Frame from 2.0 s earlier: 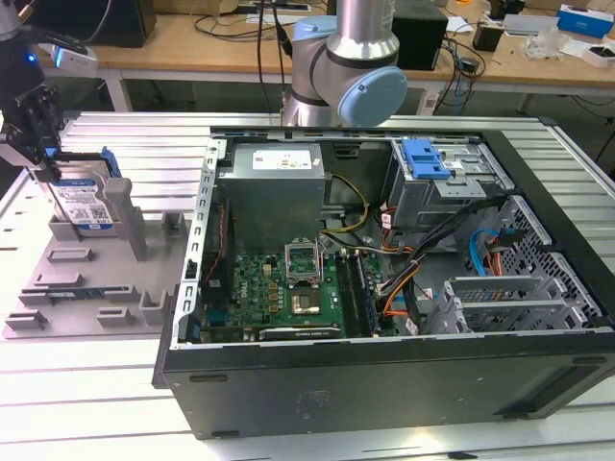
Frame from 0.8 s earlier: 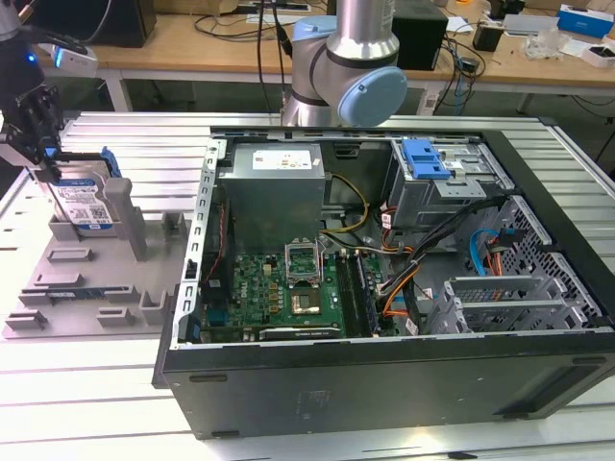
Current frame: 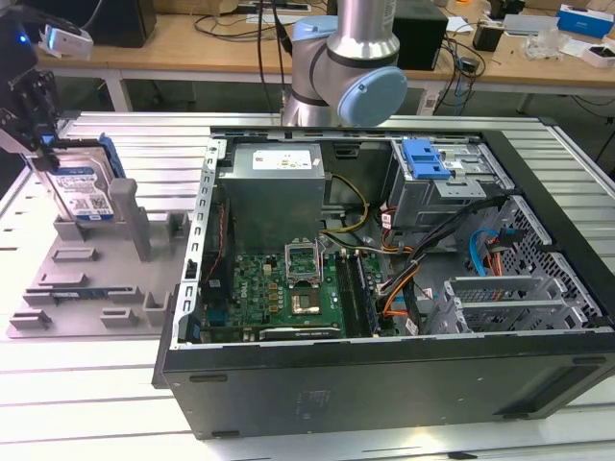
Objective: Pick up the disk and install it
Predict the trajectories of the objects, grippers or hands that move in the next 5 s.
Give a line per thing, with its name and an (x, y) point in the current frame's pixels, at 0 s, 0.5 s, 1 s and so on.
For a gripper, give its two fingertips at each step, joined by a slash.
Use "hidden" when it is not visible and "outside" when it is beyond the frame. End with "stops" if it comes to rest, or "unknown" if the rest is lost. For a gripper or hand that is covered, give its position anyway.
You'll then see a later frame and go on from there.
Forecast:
hard disk in blue caddy: (84, 183) (82, 179) (80, 175) (77, 165) (73, 152) (69, 137) (64, 117) (59, 99) (55, 82) (50, 62) (48, 54)
gripper: (55, 156)/(47, 168) (53, 152)/(45, 164) (50, 146)/(42, 158) (47, 135)/(38, 147) (42, 121)/(32, 133) (35, 103)/(25, 114) (28, 80)/(17, 91) (22, 59)/(11, 70) (15, 33)/(3, 43) (10, 12)/outside (9, 11)/outside

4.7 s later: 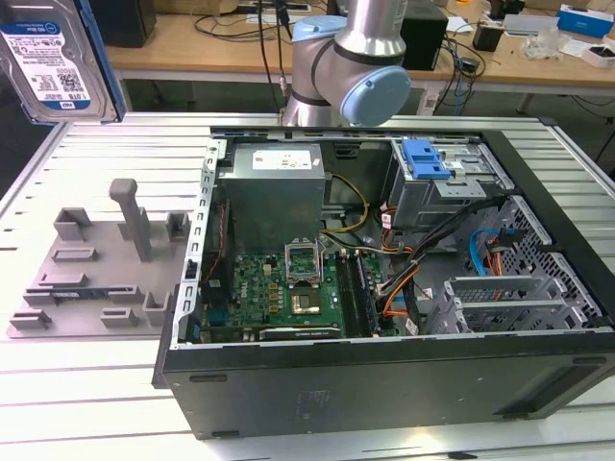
hard disk in blue caddy: (48, 54) (49, 54) (52, 55) (65, 58) (80, 61) (100, 65) (120, 68) (140, 72) (156, 77) (172, 82) (186, 88)
gripper: (9, 11)/outside (9, 11)/outside (16, 12)/(4, 22) (28, 15)/(16, 25) (45, 18)/(33, 28) (70, 21)/(60, 32) (91, 25)/(82, 36) (108, 28)/(100, 40) (124, 32)/(117, 44) (142, 37)/(135, 50) (155, 42)/(149, 55)

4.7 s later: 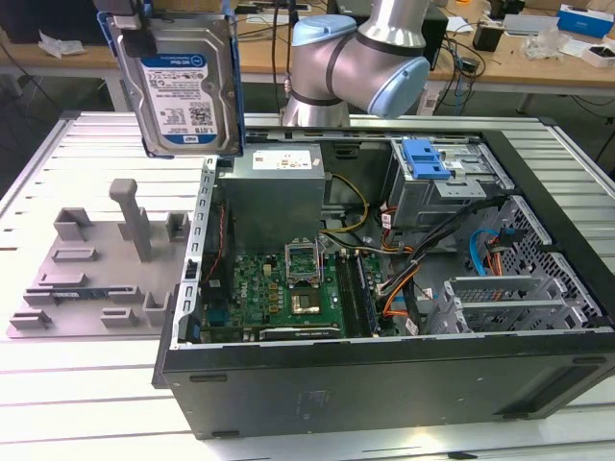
hard disk in blue caddy: (179, 85) (190, 90) (200, 95) (209, 101) (220, 108) (231, 115) (241, 121) (252, 128) (279, 135) (311, 142) (338, 148)
gripper: (148, 39)/(141, 52) (161, 45)/(154, 58) (170, 49)/(164, 63) (178, 54)/(172, 69) (183, 59)/(178, 74) (192, 64)/(187, 80) (204, 70)/(200, 87) (221, 79)/(217, 97) (247, 86)/(245, 105) (279, 92)/(280, 111) (319, 100)/(321, 119)

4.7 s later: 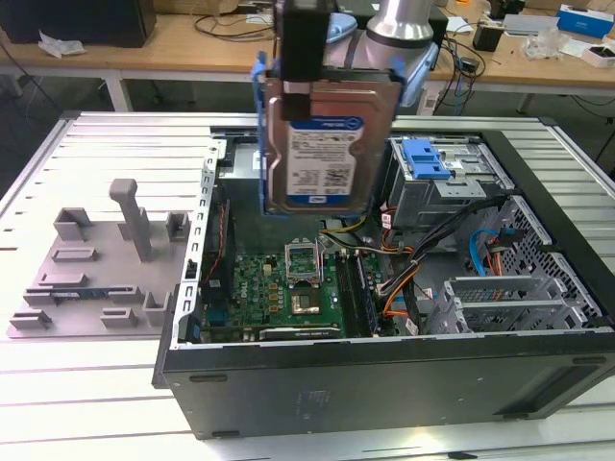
hard disk in blue caddy: (324, 145) (348, 150) (372, 155) (397, 159) (406, 161) (407, 162) (407, 163) (409, 168) (411, 171) (414, 172) (418, 174)
gripper: (299, 96)/(301, 115) (330, 103)/(334, 122) (374, 113)/(380, 132) (378, 114)/(384, 133) (378, 114)/(385, 133) (379, 114)/(385, 133) (379, 116)/(386, 136) (380, 120)/(387, 140) (382, 123)/(389, 143) (385, 125)/(393, 145) (387, 127)/(395, 146)

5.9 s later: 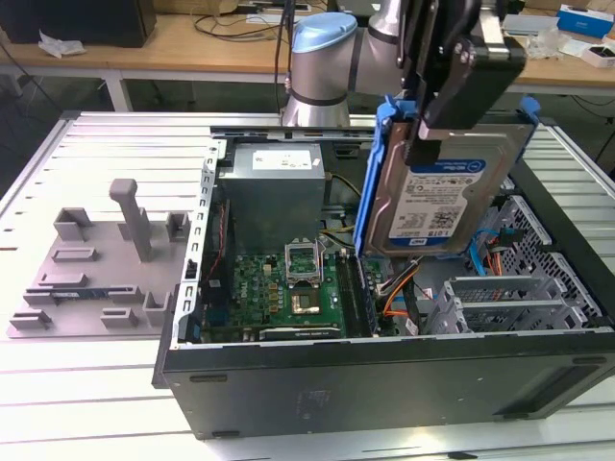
hard disk in blue caddy: (438, 184) (463, 189) (487, 195) (512, 200) (534, 203) (548, 203) (557, 205) (563, 206) (563, 208) (562, 210) (563, 213)
gripper: (415, 139)/(425, 160) (437, 147)/(448, 169) (459, 151)/(471, 174) (488, 153)/(503, 176) (514, 154)/(531, 177) (534, 156)/(552, 178) (543, 158)/(561, 180) (544, 159)/(561, 181) (543, 160)/(560, 182) (543, 163)/(560, 185) (543, 166)/(561, 189)

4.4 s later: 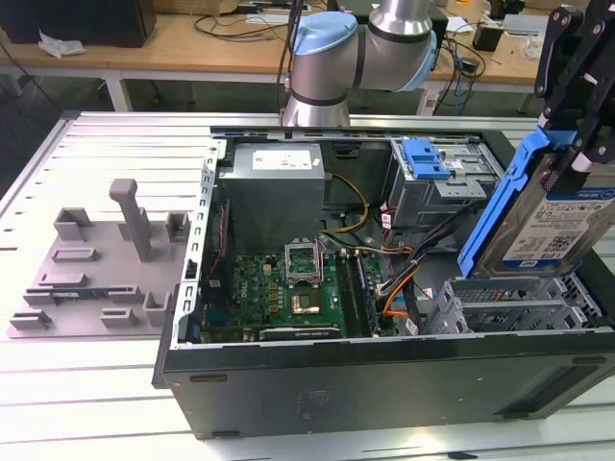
hard disk in blue caddy: (562, 209) (563, 212) (562, 215) (561, 218) (559, 220) (558, 223) (556, 226) (555, 228) (553, 231) (551, 236) (549, 240)
gripper: (543, 163)/(560, 185) (543, 165)/(561, 188) (543, 169)/(560, 191) (541, 172)/(559, 195) (540, 174)/(557, 197) (537, 178)/(554, 201) (535, 182)/(552, 204) (535, 184)/(551, 207) (533, 187)/(549, 210) (530, 193)/(546, 216) (528, 199)/(544, 222)

